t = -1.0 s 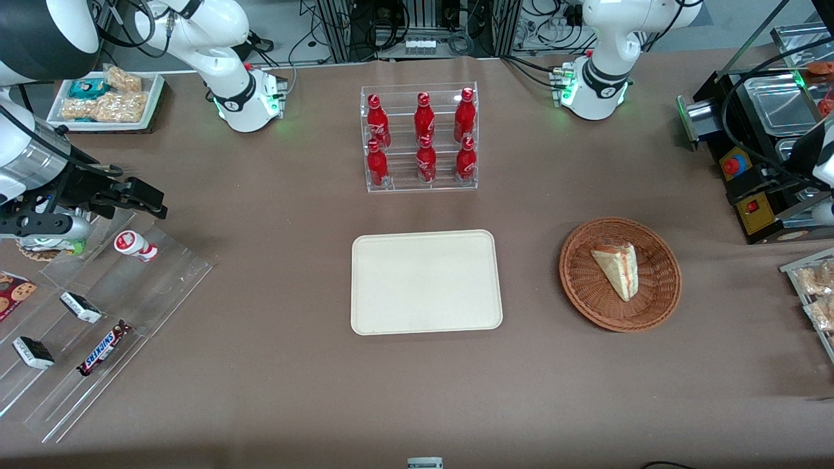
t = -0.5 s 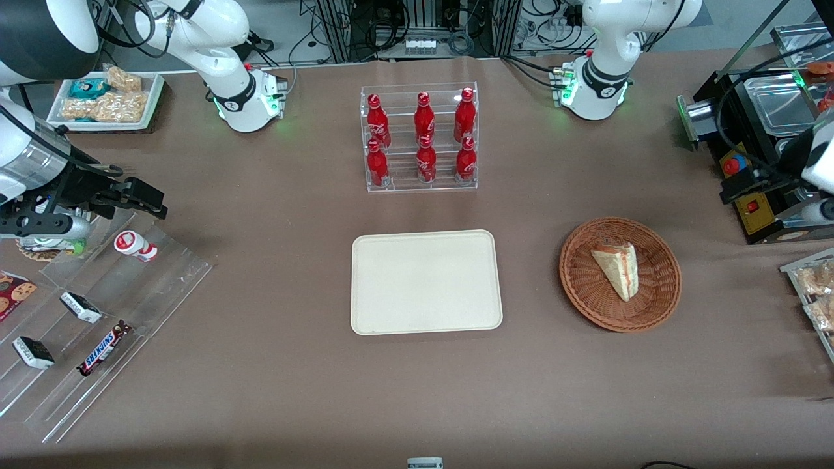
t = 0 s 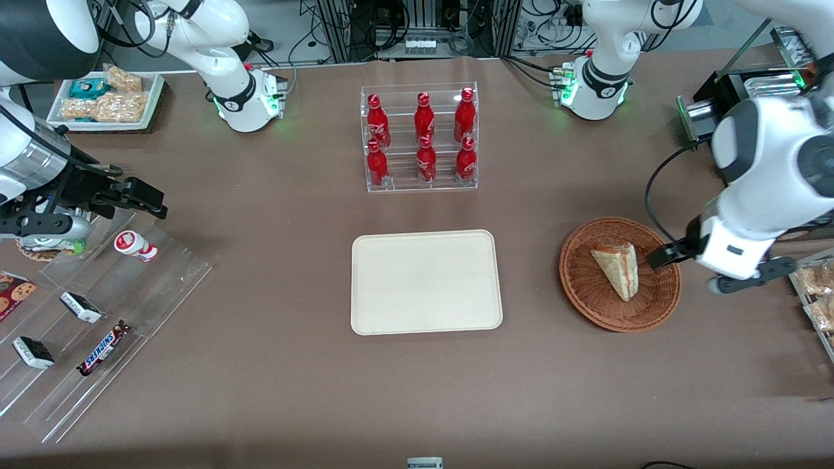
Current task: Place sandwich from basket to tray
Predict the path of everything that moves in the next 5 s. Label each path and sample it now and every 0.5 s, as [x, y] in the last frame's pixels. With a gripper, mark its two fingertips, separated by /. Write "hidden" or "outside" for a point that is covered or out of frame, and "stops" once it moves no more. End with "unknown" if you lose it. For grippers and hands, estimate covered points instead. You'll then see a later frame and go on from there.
triangular sandwich: [618, 268] [618, 268] [618, 268] [618, 268] [620, 276] [520, 276] [453, 288] [439, 289] stops
gripper: [653, 266]/[695, 252] [626, 264]/[661, 250] [617, 262]/[649, 248] [611, 263]/[636, 251] [619, 269]/[628, 264] [520, 252]/[532, 251] [440, 270]/[448, 269] [436, 277]/[446, 275] [416, 280]/[453, 273] [517, 259]/[564, 248] [638, 217]/[689, 206]

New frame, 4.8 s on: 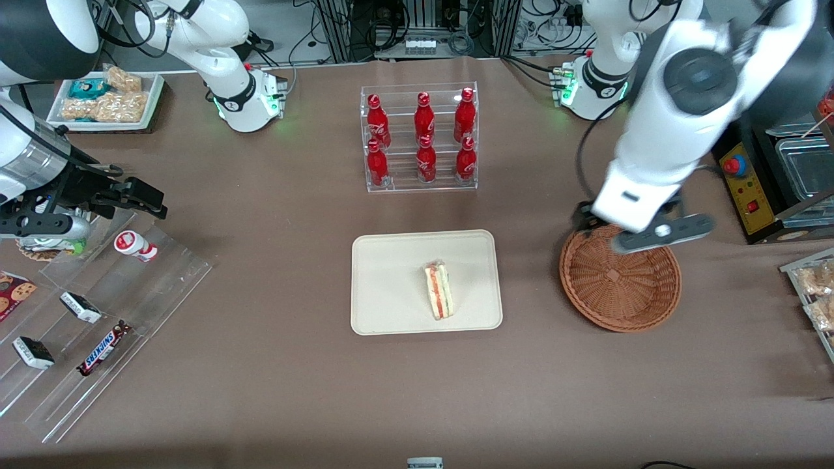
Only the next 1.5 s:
gripper: [590, 233]/[641, 221] [691, 213]/[740, 199] [743, 195]/[792, 183] [721, 189]/[773, 181]

